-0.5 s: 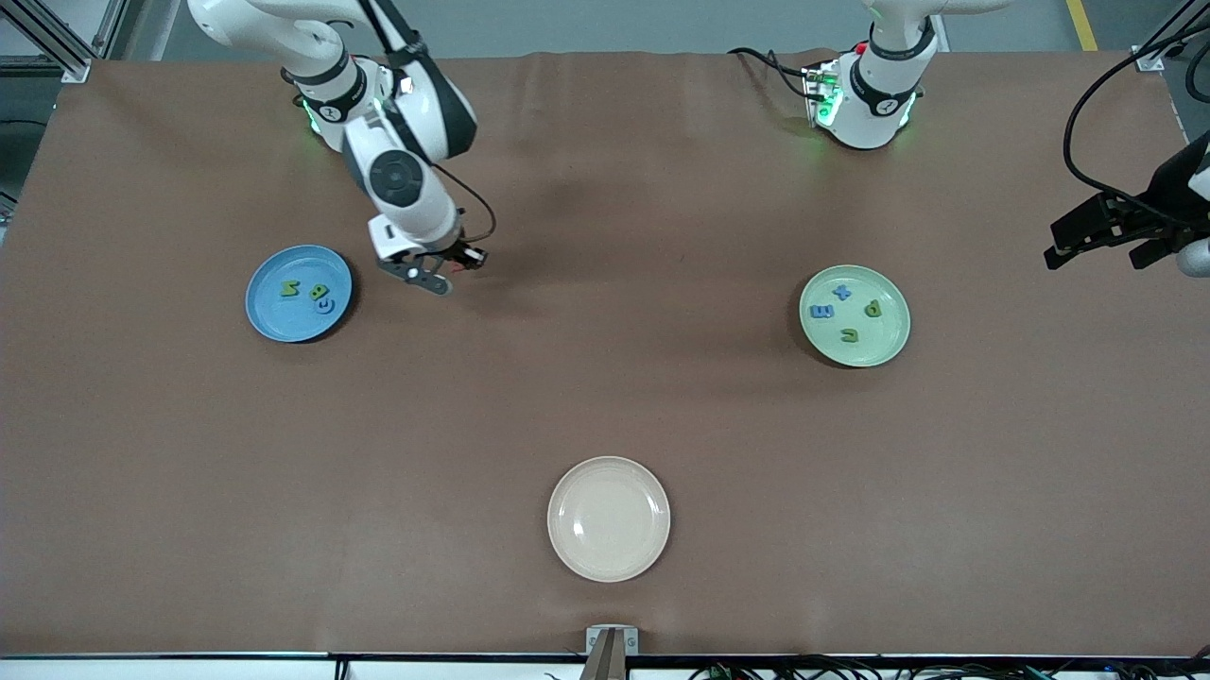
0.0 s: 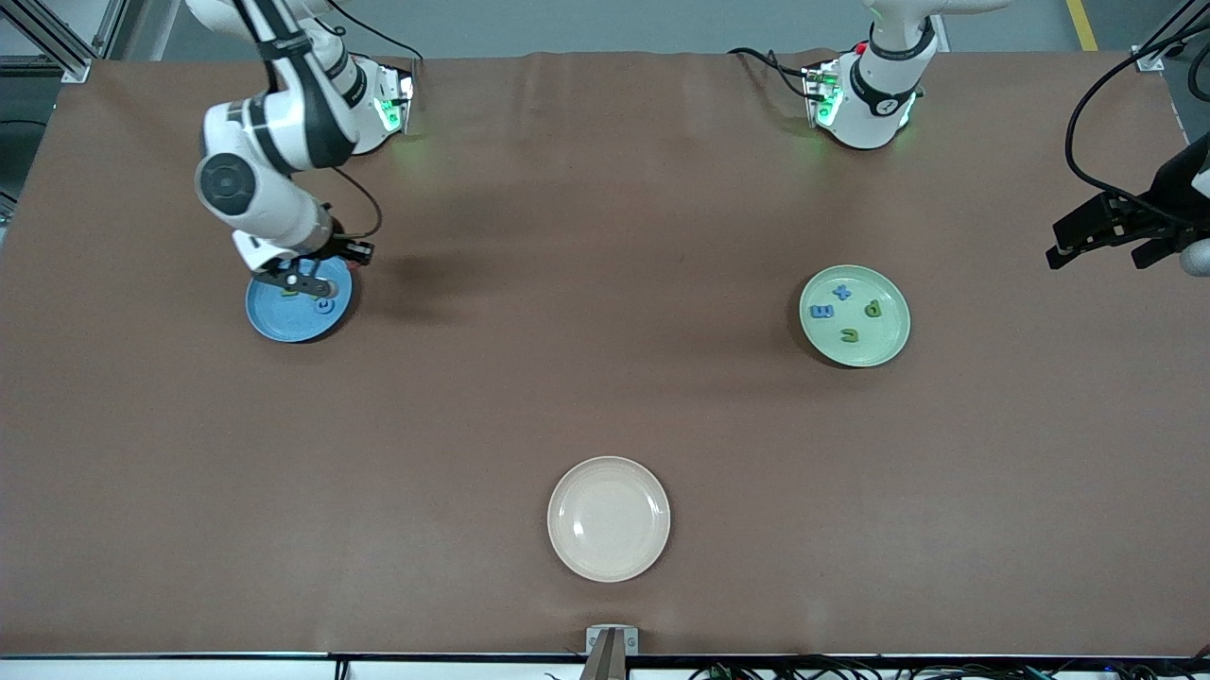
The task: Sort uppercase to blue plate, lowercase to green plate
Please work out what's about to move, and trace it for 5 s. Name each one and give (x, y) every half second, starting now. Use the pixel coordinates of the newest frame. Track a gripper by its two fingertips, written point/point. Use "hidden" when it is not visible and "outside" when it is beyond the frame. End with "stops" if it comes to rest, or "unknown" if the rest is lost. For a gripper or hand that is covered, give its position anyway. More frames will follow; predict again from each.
red letter: (361, 263) (344, 265) (327, 268) (314, 271) stops
robot's right gripper: (345, 255)/(364, 259) (294, 262)/(312, 263) (297, 265)/(314, 266) (297, 264)/(314, 266) (294, 263)/(318, 265) (281, 262)/(324, 266) (268, 267)/(313, 270) (214, 272)/(266, 275) (154, 288)/(217, 288) (112, 276)/(184, 273) (98, 290)/(172, 290)

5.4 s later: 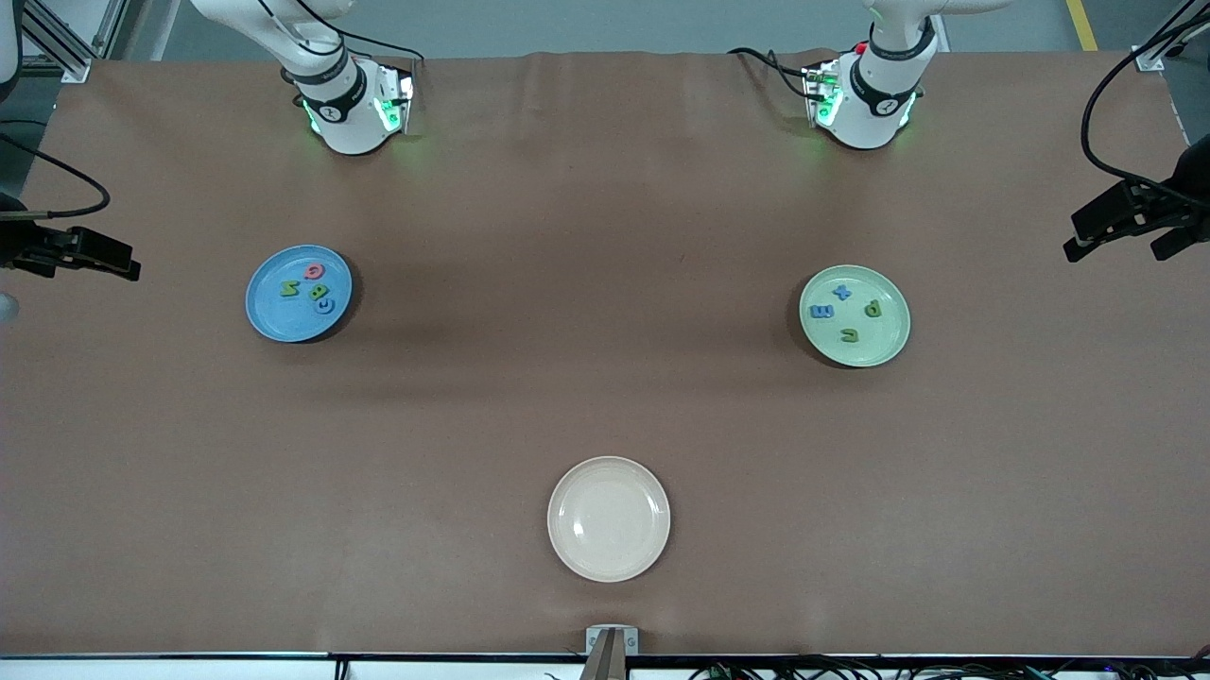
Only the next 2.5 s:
robot's right gripper: (59, 271)/(137, 273) (61, 262)/(138, 264) (73, 245)/(147, 246) (77, 239)/(152, 239) (79, 232)/(155, 231) (81, 218)/(157, 217)

